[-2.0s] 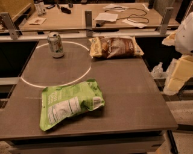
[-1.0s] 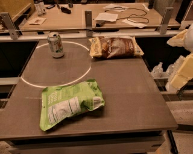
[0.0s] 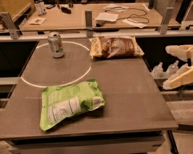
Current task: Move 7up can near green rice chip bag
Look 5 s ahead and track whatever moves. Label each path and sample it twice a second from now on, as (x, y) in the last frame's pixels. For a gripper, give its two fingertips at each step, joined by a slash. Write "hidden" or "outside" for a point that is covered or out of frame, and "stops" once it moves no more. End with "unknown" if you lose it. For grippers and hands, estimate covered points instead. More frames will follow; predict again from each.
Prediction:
robot gripper: (165, 86)/(167, 49) (154, 84)/(158, 49) (153, 84)/(159, 49) (135, 77)/(146, 48) (118, 68)/(136, 45) (107, 61)/(125, 38) (97, 55)/(115, 35) (87, 53)/(103, 33) (77, 51)/(92, 30) (75, 51)/(90, 31) (70, 51)/(85, 32)

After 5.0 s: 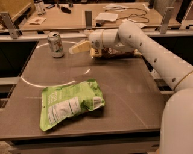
7up can: (56, 45) (56, 45) (56, 45) (56, 45) (56, 45) (54, 46) (51, 47) (56, 41) (64, 38) (75, 43) (86, 49)
robot gripper: (70, 51)/(85, 32) (63, 50)/(76, 31) (54, 51)/(66, 32) (49, 54)/(60, 35) (46, 57)/(56, 39) (44, 56)/(53, 42) (44, 53)/(49, 44) (51, 48)/(55, 39) (59, 45)/(63, 35) (69, 50)/(73, 40) (79, 56)/(82, 45)

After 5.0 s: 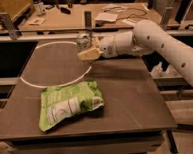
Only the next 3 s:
7up can: (86, 49) (90, 55) (93, 61) (90, 65) (90, 67) (91, 67) (93, 67)
robot gripper: (79, 56)/(82, 45) (83, 62)/(86, 51) (85, 68)/(89, 57) (83, 74)/(86, 61) (82, 76)/(86, 63) (83, 76)/(87, 64) (84, 77)/(87, 65)

